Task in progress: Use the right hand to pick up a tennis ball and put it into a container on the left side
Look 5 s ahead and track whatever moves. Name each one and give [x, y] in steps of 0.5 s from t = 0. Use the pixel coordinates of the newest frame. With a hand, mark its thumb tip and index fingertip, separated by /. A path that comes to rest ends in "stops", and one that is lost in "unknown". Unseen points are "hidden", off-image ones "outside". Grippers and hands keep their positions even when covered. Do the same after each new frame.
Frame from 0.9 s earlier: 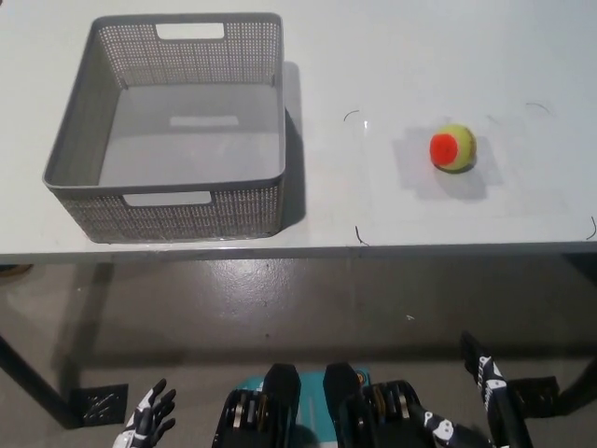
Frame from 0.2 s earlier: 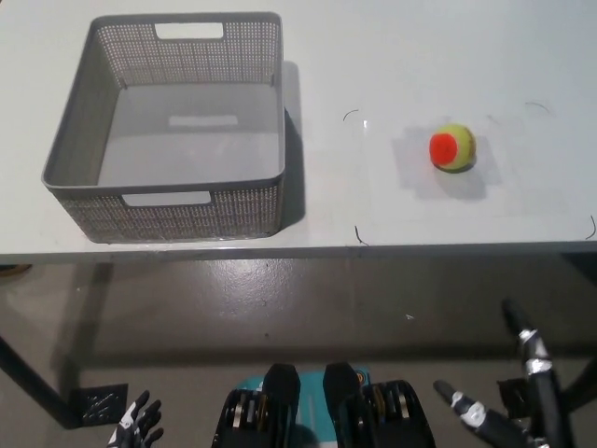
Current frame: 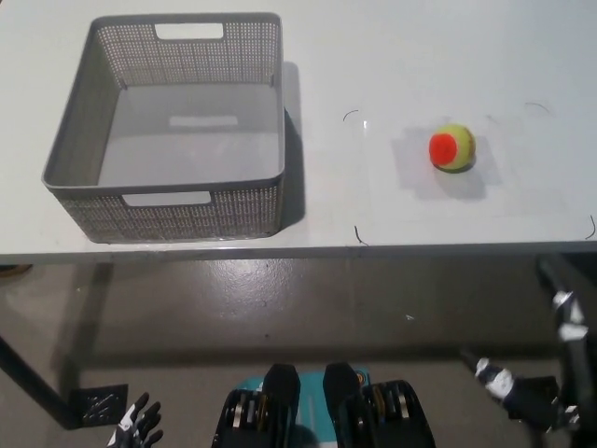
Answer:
left robot hand: [131, 428]/[146, 395] [131, 425]/[145, 390] [112, 428]/[129, 391] [111, 433]/[129, 396] [115, 435]/[132, 398] [107, 431]/[127, 393] [104, 418]/[128, 381] [102, 409]/[128, 374] [102, 409]/[129, 374] [102, 404]/[129, 370] [100, 396]/[128, 363]
right robot hand: [463, 353]/[542, 260] [500, 184]/[593, 69] [469, 19]/[550, 0] [414, 55]/[469, 0] [404, 105]/[443, 44] [423, 118]/[459, 62] [426, 119]/[463, 65] [420, 125]/[456, 72] [413, 152]/[447, 102] [417, 160]/[447, 113] [432, 150]/[453, 117]

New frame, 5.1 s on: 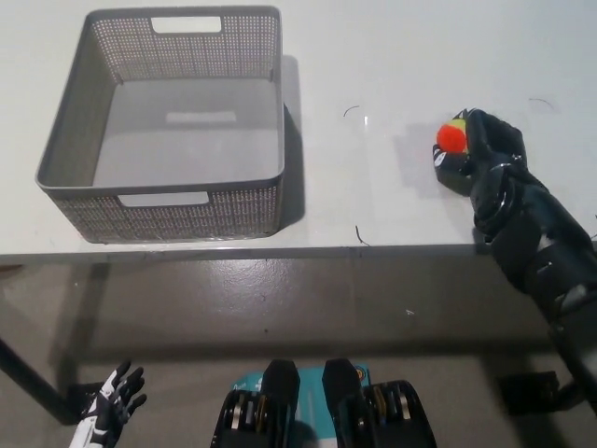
yellow and orange tennis ball: [459, 141] [459, 110] [458, 50] hidden hidden [186, 39] [197, 85] [219, 136] [249, 137] [257, 129] [257, 129]
left robot hand: [100, 395]/[128, 362] [98, 392]/[126, 359] [98, 394]/[126, 360] [98, 396]/[126, 363] [105, 394]/[133, 361] [117, 381]/[146, 348] [125, 372]/[154, 340] [128, 365]/[156, 333] [129, 362]/[157, 331] [129, 364]/[158, 333] [130, 371]/[158, 340]
right robot hand: [436, 147]/[454, 118] [434, 106]/[458, 90] [443, 31]/[481, 36] outside outside [154, 43]/[183, 11] [157, 84]/[187, 32] [152, 116]/[180, 46] [145, 110]/[175, 31] [133, 49]/[180, 0] outside

